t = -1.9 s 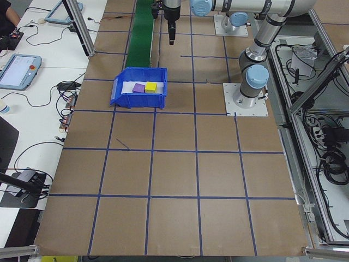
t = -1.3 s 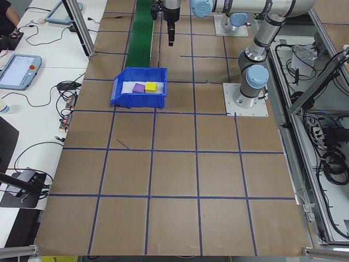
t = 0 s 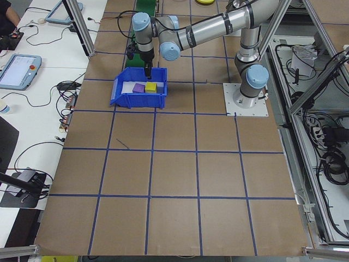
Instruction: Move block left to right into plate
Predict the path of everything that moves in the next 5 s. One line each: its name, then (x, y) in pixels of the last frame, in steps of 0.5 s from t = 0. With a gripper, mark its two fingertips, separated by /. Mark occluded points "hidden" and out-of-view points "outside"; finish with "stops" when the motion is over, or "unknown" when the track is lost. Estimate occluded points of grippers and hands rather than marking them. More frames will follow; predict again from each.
yellow block: (151, 87) (151, 87) (151, 87) (151, 87) (150, 81) (148, 71) (146, 60) (143, 48) (140, 45) (139, 51) (137, 57)
robot's left gripper: (150, 78)/(151, 67) (149, 84)/(151, 73) (149, 88)/(151, 77) (152, 91)/(153, 80) (154, 91)/(155, 86) (153, 87)/(154, 82) (152, 68)/(153, 63) (145, 50)/(146, 45) (140, 48)/(141, 43) (140, 58)/(142, 46) (138, 56)/(140, 43)

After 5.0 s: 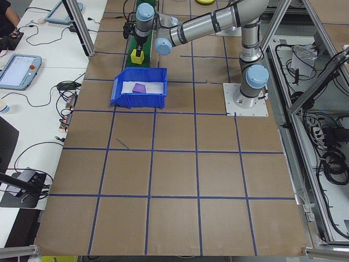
yellow block: (137, 57) hidden hidden hidden hidden hidden hidden (141, 34) hidden hidden hidden
purple block: (139, 89) (139, 89) (139, 89) (139, 89) (139, 89) (139, 89) (139, 89) (139, 87) (139, 74) (139, 61) (139, 53)
robot's left gripper: (138, 56)/(140, 43) (135, 62)/(138, 49) (133, 77)/(139, 65) (133, 83)/(139, 72) (133, 86)/(140, 75) (132, 89)/(139, 79) (136, 92)/(140, 85) (135, 89)/(138, 83) (136, 62)/(138, 58) (139, 51)/(141, 46) (138, 55)/(139, 50)

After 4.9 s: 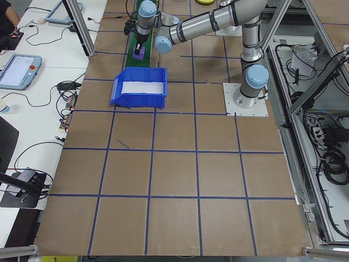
yellow block: hidden hidden hidden (143, 18) (143, 16) (143, 14) (143, 11) (144, 8) (144, 6) (145, 4) (146, 2)
purple block: (139, 52) (138, 55) (138, 56) (138, 53) (138, 50) (138, 47) (139, 44) (139, 41) (139, 38) (140, 35) (141, 32)
robot's left gripper: (137, 53)/(139, 49) (137, 59)/(140, 50) (136, 55)/(139, 44) (147, 47)/(150, 36) (164, 45)/(166, 33) (166, 44)/(168, 33) (166, 43)/(168, 32) (167, 43)/(168, 31) (168, 44)/(170, 32) (172, 44)/(172, 33) (172, 44)/(172, 33)
robot's right gripper: outside outside outside outside outside outside outside outside outside (141, 4)/(144, 4) (143, 5)/(143, 4)

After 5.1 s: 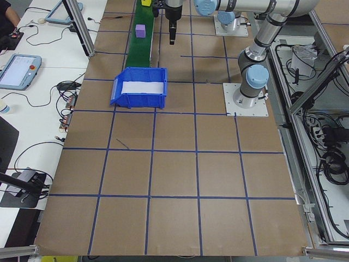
purple block: (141, 31) (141, 28) (142, 25) (142, 22) (142, 20) (142, 17) (143, 15) (143, 12) (144, 10) (144, 8) (145, 6)
robot's right gripper: (143, 2)/(144, 2) outside outside outside outside outside outside outside outside (137, 3)/(141, 1) (138, 7)/(141, 5)

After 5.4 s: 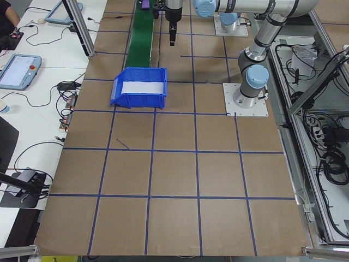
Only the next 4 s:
robot's right gripper: (140, 9)/(142, 8) (143, 10)/(144, 10) outside outside outside outside outside outside outside

